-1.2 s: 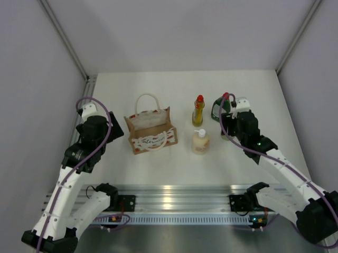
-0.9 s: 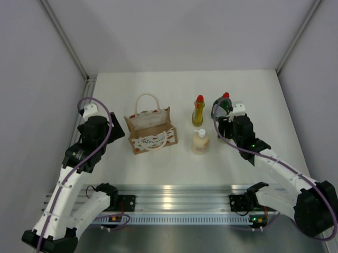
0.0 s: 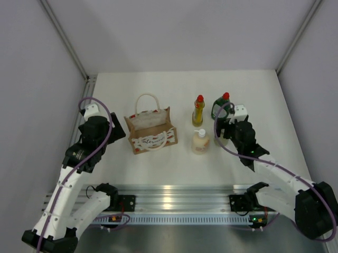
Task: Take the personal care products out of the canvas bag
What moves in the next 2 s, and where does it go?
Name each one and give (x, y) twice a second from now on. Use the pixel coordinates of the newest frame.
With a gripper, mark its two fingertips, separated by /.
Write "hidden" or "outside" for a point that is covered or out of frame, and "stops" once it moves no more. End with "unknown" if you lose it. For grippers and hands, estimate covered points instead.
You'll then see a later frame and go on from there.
left gripper: (113, 113)/(104, 119) (111, 112)/(101, 118) (102, 111)/(92, 117) (93, 115)/(82, 122) (92, 119)/(81, 126)
right gripper: (218, 137)/(227, 139) (223, 131)/(235, 134) (239, 132)/(251, 136) (253, 144)/(265, 148) (258, 149)/(270, 154)

